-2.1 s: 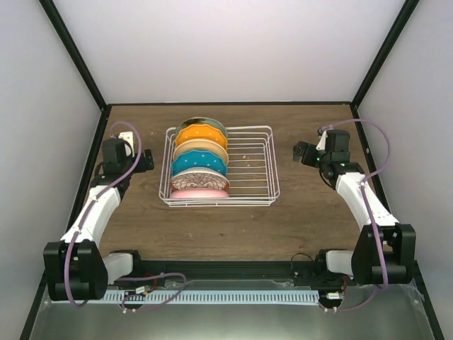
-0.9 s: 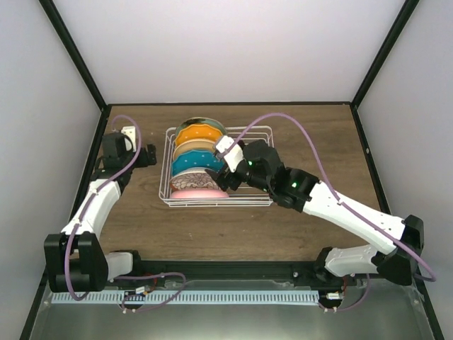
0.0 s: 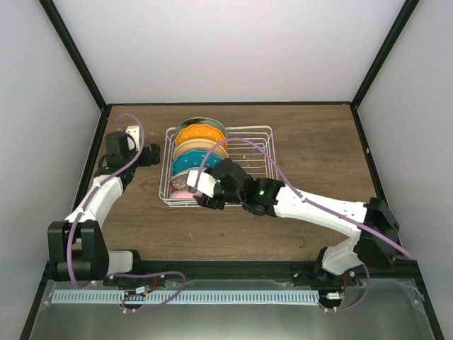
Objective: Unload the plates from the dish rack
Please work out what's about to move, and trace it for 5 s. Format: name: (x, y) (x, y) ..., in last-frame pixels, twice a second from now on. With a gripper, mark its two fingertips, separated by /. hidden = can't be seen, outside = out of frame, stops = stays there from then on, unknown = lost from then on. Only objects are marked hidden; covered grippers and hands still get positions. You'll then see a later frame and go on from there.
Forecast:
pink plate: (200, 194) (199, 194) (198, 191) (200, 187) (196, 164) (188, 115) (273, 91) (300, 112) (303, 125) (306, 127) (306, 129)
robot's left gripper: (136, 148)/(160, 148) (137, 149)/(161, 148) (138, 148)/(162, 147) (138, 150)/(162, 148) (139, 150)/(162, 147) (141, 150)/(164, 147) (140, 143)/(163, 141) stops
robot's right gripper: (195, 197)/(200, 178) (194, 203)/(197, 185) (196, 190)/(198, 184) (200, 178)/(201, 175) (200, 167)/(201, 164) (208, 98)/(209, 96) (306, 73)/(307, 74) (321, 121)/(322, 123) (323, 130)/(324, 131) (324, 131)/(328, 137) (324, 131)/(332, 141)

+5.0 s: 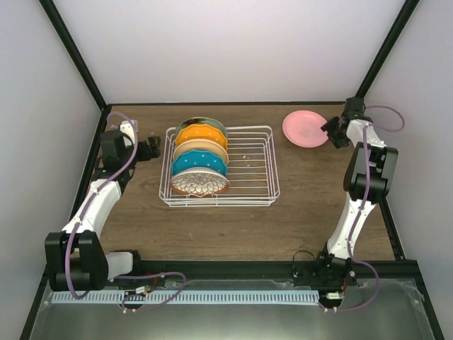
floral plate with brown rim: (200, 181) (200, 181) (200, 181) (200, 181) (200, 181) (204, 183) (209, 188) (208, 184) (204, 173) (193, 154) (226, 101)
blue polka-dot plate: (200, 166) (200, 166) (200, 166) (200, 166) (200, 166) (203, 169) (207, 174) stops
robot's left gripper: (137, 141)/(160, 139) (137, 141)/(161, 139) (137, 142)/(161, 140) (138, 143)/(162, 142) (138, 143)/(162, 142) (139, 143)/(162, 142) (139, 143)/(163, 142) (139, 143)/(163, 142) (140, 144)/(163, 143) (135, 124)/(158, 123) (140, 106)/(159, 104)
robot's right gripper: (325, 130)/(333, 140) (245, 90)/(257, 83) (207, 169)/(210, 154) (204, 179)/(205, 167) (203, 170)/(204, 167) (207, 171)/(207, 168) (209, 176)/(209, 175) (213, 180)/(213, 179) (208, 163)/(209, 162) (211, 141)/(211, 140) (246, 82)/(247, 81)

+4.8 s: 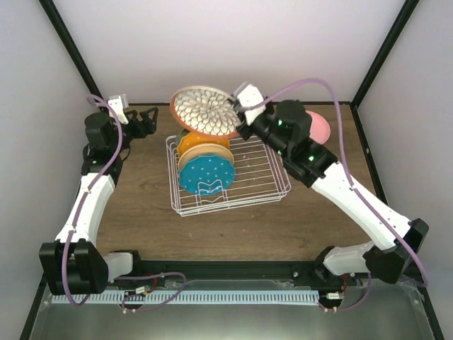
floral plate with brown rim: (207, 112) (266, 79) (322, 111) (320, 154) (318, 177) (318, 180) stops
robot's left gripper: (137, 111)/(158, 109) (149, 102)/(165, 102) (150, 103)/(166, 103) (151, 106)/(167, 107) (151, 107)/(167, 107) (151, 109)/(168, 109) (151, 111)/(168, 111) (154, 114)/(173, 121) (181, 138)/(194, 157) (189, 151)/(197, 169) (195, 158)/(198, 167)
robot's right gripper: (231, 98)/(232, 97) (290, 77)/(291, 78) (343, 121)/(343, 122) (336, 178)/(337, 178) (334, 193)/(335, 194) (332, 189)/(335, 196) (327, 193)/(333, 207) (331, 179)/(342, 198) (333, 168)/(350, 188) stops

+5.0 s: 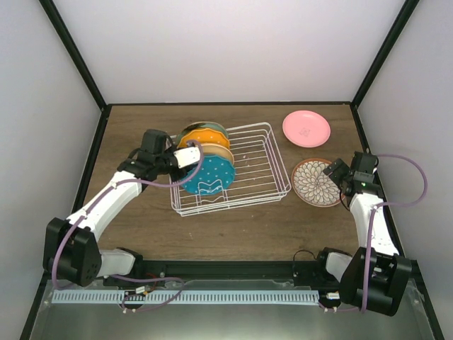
blue polka-dot plate: (207, 174) (206, 175) (205, 171) (205, 165) (201, 130) (141, 109) (123, 147) (132, 163) stops
robot's left gripper: (195, 159)/(198, 166) (195, 157)/(196, 160) (192, 155)/(193, 158) (192, 148)/(193, 152) (185, 118)/(188, 121) (95, 102)/(98, 101) (108, 170)/(110, 168) (114, 175)/(116, 173) (110, 175)/(117, 165) (93, 126)/(106, 116) (127, 113)/(141, 108)
robot's right gripper: (332, 167)/(349, 187) (332, 167)/(349, 187) (330, 171)/(348, 190) (329, 171)/(347, 191) (329, 171)/(347, 190) (328, 170)/(346, 190) (328, 168)/(346, 187) (328, 168)/(347, 187) (329, 168)/(348, 187) (326, 162)/(344, 178) (257, 123)/(275, 114)

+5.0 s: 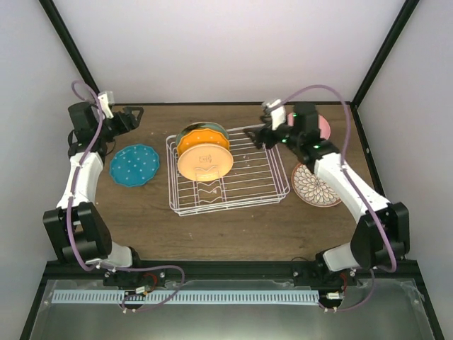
plain peach plate: (205, 162) (205, 162) (205, 162) (204, 162) (200, 157) (211, 125) (273, 42) (306, 87) (312, 108) (309, 120) (306, 126)
robot's right gripper: (245, 130)/(261, 119) (221, 158)/(228, 141) (215, 159)/(220, 146) (218, 146)/(218, 145) (212, 143)/(213, 143) (221, 126)/(222, 125) (309, 40)/(310, 41) (329, 102)/(329, 103) (329, 122)/(329, 123) (325, 134)/(325, 134) (318, 131)/(325, 140)

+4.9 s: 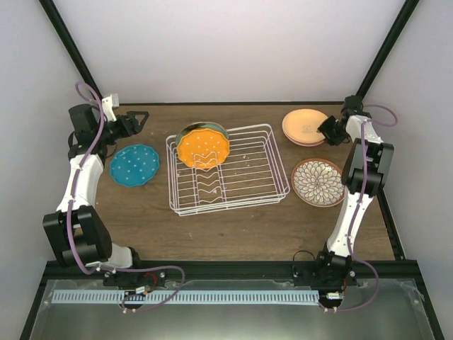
orange polka-dot plate: (203, 148) (203, 148) (203, 148) (203, 148) (203, 148) (204, 148) (205, 148) (205, 147) (200, 128) (188, 111) (138, 136)
robot's left gripper: (135, 117)/(148, 114) (145, 120)/(158, 122) (177, 134)/(189, 147) (178, 131)/(189, 143) (181, 135)/(192, 147) (184, 139)/(192, 147) (188, 140)/(191, 143) (186, 139)/(189, 143) (183, 127)/(186, 130) (157, 100)/(161, 102) (96, 130)/(99, 128)
robot's right gripper: (319, 132)/(325, 140) (320, 124)/(330, 136) (319, 117)/(336, 133) (321, 119)/(340, 134) (323, 116)/(342, 131) (323, 119)/(342, 134) (324, 118)/(344, 132) (324, 119)/(343, 133) (323, 120)/(342, 135) (321, 125)/(340, 140) (321, 125)/(340, 139)

